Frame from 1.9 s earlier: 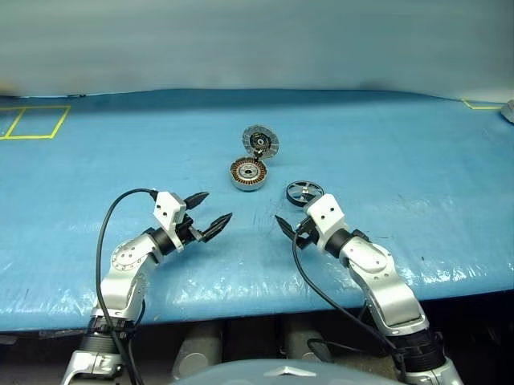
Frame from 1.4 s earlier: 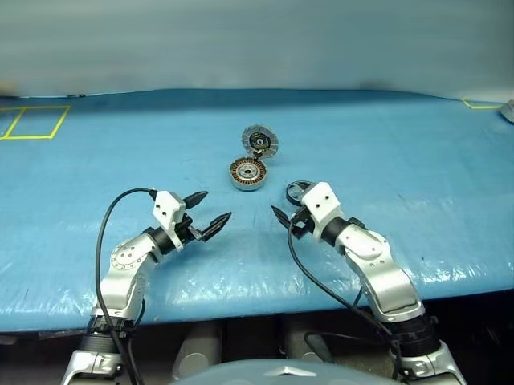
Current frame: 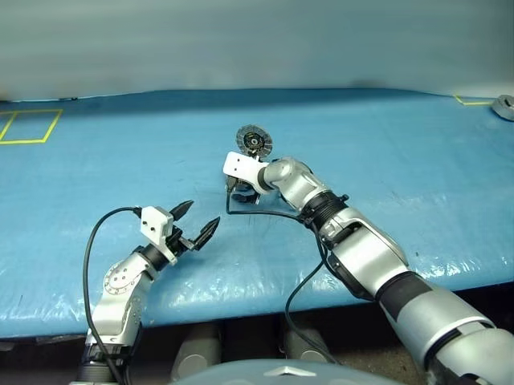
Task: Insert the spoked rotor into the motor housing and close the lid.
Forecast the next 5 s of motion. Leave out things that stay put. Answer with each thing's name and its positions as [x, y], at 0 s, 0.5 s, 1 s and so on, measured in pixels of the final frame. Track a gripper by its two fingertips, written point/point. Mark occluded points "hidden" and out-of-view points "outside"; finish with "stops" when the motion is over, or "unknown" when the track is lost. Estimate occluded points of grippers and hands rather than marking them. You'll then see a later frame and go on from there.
motor housing with copper coils: [248, 174] [245, 184] [248, 219] [248, 226] [248, 220] [249, 218] stops
round grey motor lid: [255, 141] [253, 149] [249, 181] [247, 188] [247, 182] [249, 180] stops
left gripper: [194, 201]/[220, 217] [195, 201]/[221, 216] [196, 198]/[222, 215] [199, 198]/[224, 215] [203, 199]/[227, 218] [204, 200]/[229, 218] [196, 200]/[222, 218] [207, 211]/[229, 232] [215, 212]/[234, 235] [213, 214]/[230, 234] [211, 219]/[218, 228]
right gripper: [231, 197]/[237, 166] [242, 197]/[245, 182] [254, 232]/[256, 213] [257, 242]/[254, 222] [254, 237]/[250, 216] [256, 249]/[248, 215] [259, 224]/[275, 194] [258, 248]/[282, 223] [257, 259]/[278, 230] stops

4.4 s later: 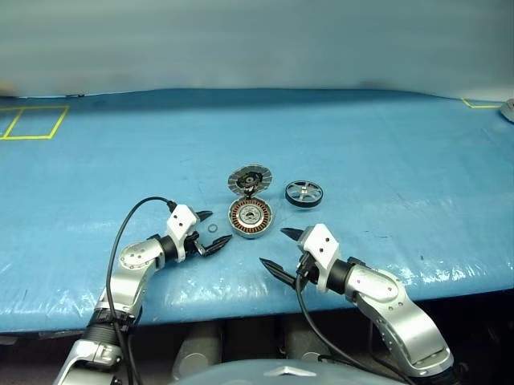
small metal ring washer: [213, 228] [212, 225] [212, 225] [226, 217] [248, 214] stops
left gripper: [213, 213]/[232, 235] [211, 218]/[221, 229] [210, 221]/[216, 227] [224, 213]/[230, 221] [247, 209]/[253, 218] [253, 209]/[258, 219] [251, 208]/[256, 217] [251, 207]/[256, 216] [249, 205]/[257, 218] [242, 207]/[253, 224] [228, 219]/[239, 234]
right gripper: [259, 257]/[280, 229] [259, 259]/[280, 231] [259, 260]/[280, 231] [259, 257]/[280, 229] [260, 252]/[282, 226] [262, 251]/[286, 226] [263, 252]/[287, 227] [262, 254]/[286, 228] [261, 255]/[285, 229] [259, 247]/[278, 225] [253, 227]/[262, 217]

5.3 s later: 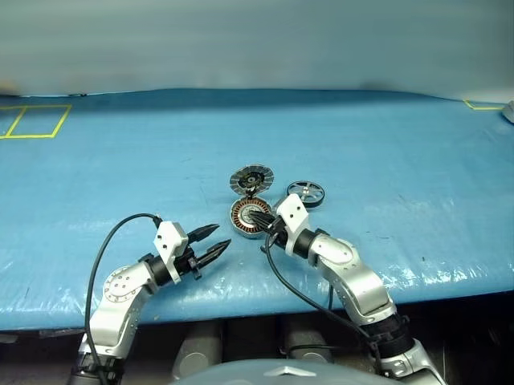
left gripper: [219, 225]/[231, 240] [224, 226]/[237, 240] [228, 224]/[241, 239] [227, 223]/[240, 239] [228, 222]/[241, 238] [229, 222]/[242, 238] [235, 218]/[248, 235] [242, 213]/[255, 231] [247, 212]/[259, 232] [250, 214]/[258, 236] [251, 219]/[257, 240]
right gripper: [249, 215]/[251, 212] [242, 212]/[245, 208] [242, 209]/[245, 205] [241, 213]/[245, 209] [243, 218]/[247, 214] [245, 218]/[248, 214] [272, 210]/[277, 205] [300, 202]/[306, 195] [304, 199]/[311, 190] [301, 200]/[308, 190] [300, 202]/[309, 191]

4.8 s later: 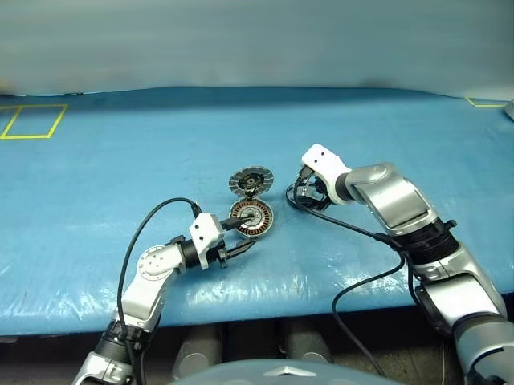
spoked rotor with black rim: [304, 196] [307, 197] [305, 200] [294, 204] [284, 208] [270, 210] [256, 208] [253, 213] [250, 214] stops
left gripper: [251, 218]/[257, 240] [250, 220]/[258, 240] [248, 221]/[258, 240] [245, 222]/[255, 240] [243, 223]/[253, 240] [235, 220]/[246, 237] [230, 218]/[242, 234] stops
right gripper: [300, 200]/[308, 190] [301, 205]/[310, 193] [299, 206]/[307, 197] [290, 209]/[297, 200] [281, 213]/[288, 204] [268, 215]/[276, 205] [255, 213]/[263, 203] [253, 221]/[263, 203] [249, 226]/[263, 199] [246, 215]/[258, 196] [245, 211]/[250, 205]

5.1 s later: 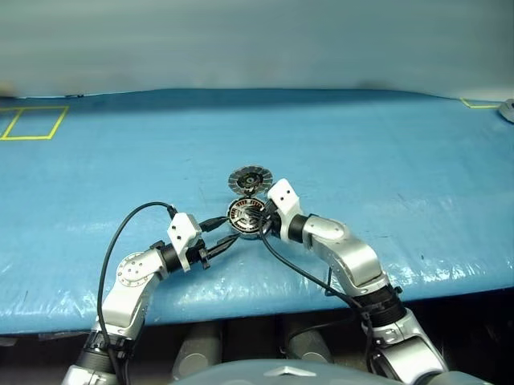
round grey motor lid: [251, 180] [251, 180] [251, 180] [257, 188] [256, 201] [254, 213] [254, 213] [252, 213] [248, 213] stops
left gripper: [228, 217]/[240, 233] [214, 188]/[228, 201] [230, 143]/[234, 146] [266, 168]/[268, 171] [267, 190]/[268, 194] [267, 197]/[269, 200] [242, 226]/[244, 229] [226, 241]/[229, 243] [224, 236]/[227, 238] stops
right gripper: [245, 211]/[249, 207] [241, 218]/[244, 214] [260, 241]/[263, 238] [284, 253]/[287, 250] [287, 246]/[289, 244] [288, 237]/[292, 234] [263, 226]/[277, 210] [244, 220]/[264, 197] [239, 219]/[255, 199] [234, 217]/[251, 198] [234, 218]/[250, 198]

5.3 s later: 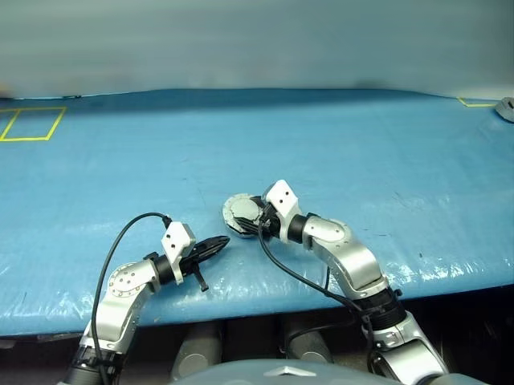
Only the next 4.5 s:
motor housing with copper coils: [245, 218] [246, 220] [246, 220] [247, 220] [250, 221] [252, 221] stops
round grey motor lid: [244, 213] [245, 215] [245, 216] [247, 216] [249, 217] [252, 217] stops
left gripper: [227, 237]/[230, 239] [228, 236]/[231, 239] [228, 236]/[231, 238] [230, 228]/[233, 231] [234, 220]/[236, 223] [238, 216]/[239, 219] stops
right gripper: [234, 218]/[250, 198] [235, 222]/[250, 201] [235, 223]/[250, 201] [237, 223]/[252, 202] [240, 223]/[256, 203] [241, 223]/[259, 204] [254, 221]/[268, 206] [277, 216]/[281, 210] [274, 221]/[275, 218] [261, 226]/[263, 224]

